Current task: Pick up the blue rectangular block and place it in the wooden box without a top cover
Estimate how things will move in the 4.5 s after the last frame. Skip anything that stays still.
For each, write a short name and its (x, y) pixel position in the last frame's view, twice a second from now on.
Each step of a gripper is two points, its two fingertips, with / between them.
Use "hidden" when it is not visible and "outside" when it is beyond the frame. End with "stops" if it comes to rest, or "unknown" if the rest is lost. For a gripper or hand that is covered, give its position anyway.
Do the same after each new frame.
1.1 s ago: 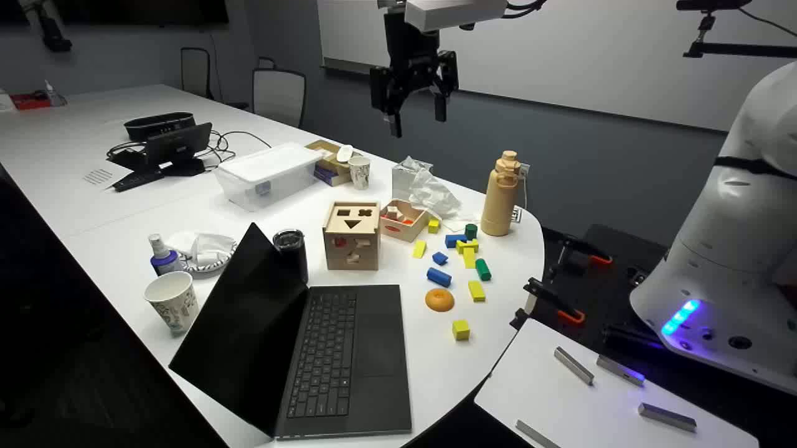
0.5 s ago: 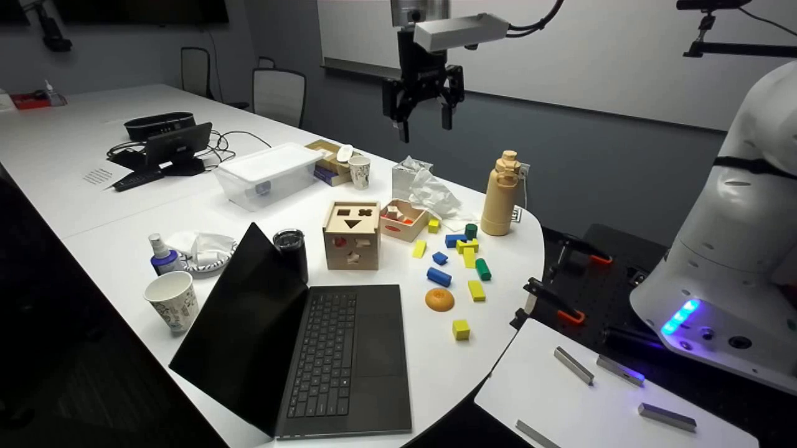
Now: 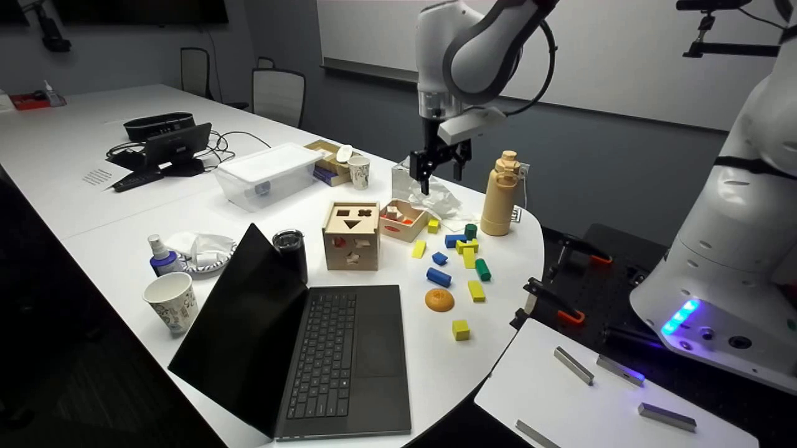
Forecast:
blue rectangular block: (438, 277) (438, 277) (438, 277) (437, 277) (433, 273) (418, 236) (414, 201) (413, 208) (411, 214) (410, 218)
gripper: (455, 181)/(426, 193) (450, 239)/(427, 254) (450, 266)/(428, 281) (443, 276)/(427, 286) (436, 277)/(428, 281) (420, 235)/(410, 237) (419, 197)/(409, 198) (413, 194)/(403, 195) (412, 201)/(401, 203) (416, 196)/(391, 199)

